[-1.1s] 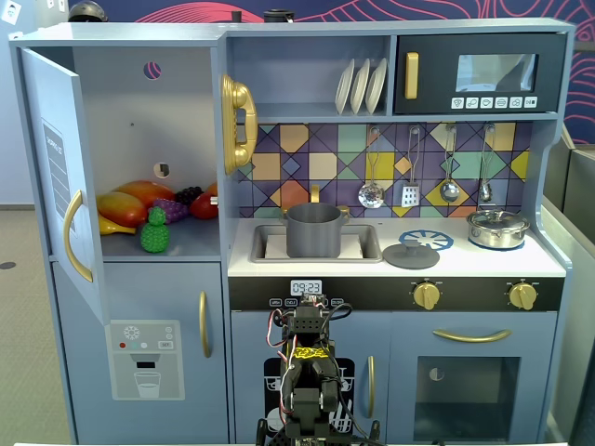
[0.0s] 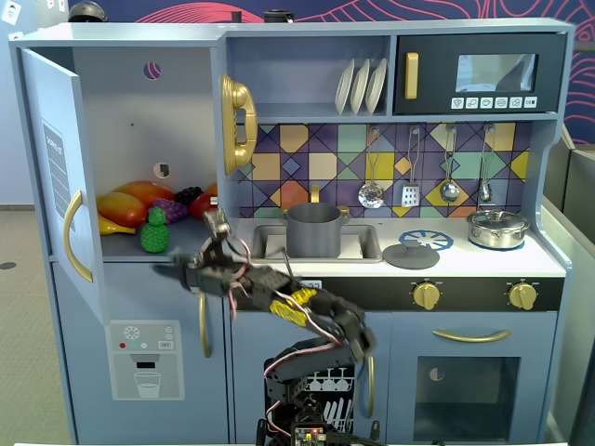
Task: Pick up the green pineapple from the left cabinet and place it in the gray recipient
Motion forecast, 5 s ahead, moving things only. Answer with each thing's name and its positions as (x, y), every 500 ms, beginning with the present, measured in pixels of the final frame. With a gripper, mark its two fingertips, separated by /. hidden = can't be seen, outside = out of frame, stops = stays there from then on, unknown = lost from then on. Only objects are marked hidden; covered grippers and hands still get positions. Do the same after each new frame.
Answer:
green toy pineapple: (155, 232) (155, 232) (155, 232) (154, 232) (146, 216) (185, 184) (259, 148) hidden hidden hidden (309, 233)
black robot gripper: (151, 268)/(154, 265) (132, 244)/(171, 230) (140, 239)/(180, 226) (135, 240)/(169, 229) (130, 227)/(160, 215) (170, 193)/(200, 183) (242, 153)/(274, 149) (299, 191)/(329, 191) (297, 201)/(333, 201) (300, 239)/(326, 239) (305, 284)/(317, 284)

